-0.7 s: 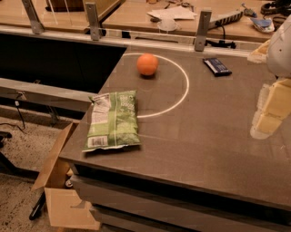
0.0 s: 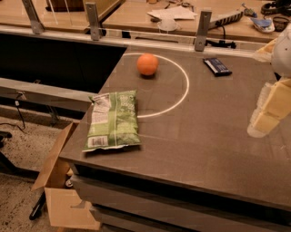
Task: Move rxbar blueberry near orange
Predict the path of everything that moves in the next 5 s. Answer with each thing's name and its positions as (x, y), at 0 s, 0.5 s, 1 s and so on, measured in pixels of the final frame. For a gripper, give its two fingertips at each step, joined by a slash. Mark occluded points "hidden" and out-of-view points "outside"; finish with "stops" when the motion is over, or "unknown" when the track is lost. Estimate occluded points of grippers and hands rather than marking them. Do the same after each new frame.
robot gripper: (256, 133)/(255, 56) (250, 137)/(282, 72) (246, 140)/(289, 91) (240, 127)/(289, 90) (234, 117)/(289, 86) (226, 109)/(284, 82) (215, 101)/(271, 77) (207, 92)/(261, 72) (199, 83)/(250, 68) (195, 77)/(240, 66) (197, 74)/(226, 68)

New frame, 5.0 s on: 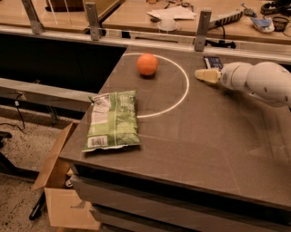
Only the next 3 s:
dark blue rxbar blueberry bar: (214, 65) (208, 63) (200, 64) (191, 67) (183, 71) (175, 76) (167, 80)
robot gripper: (197, 74)/(226, 68) (205, 70)/(217, 65) (202, 68)/(207, 64) (194, 69)/(198, 65) (186, 72)/(190, 68) (178, 77)/(182, 72) (171, 82)/(175, 76)

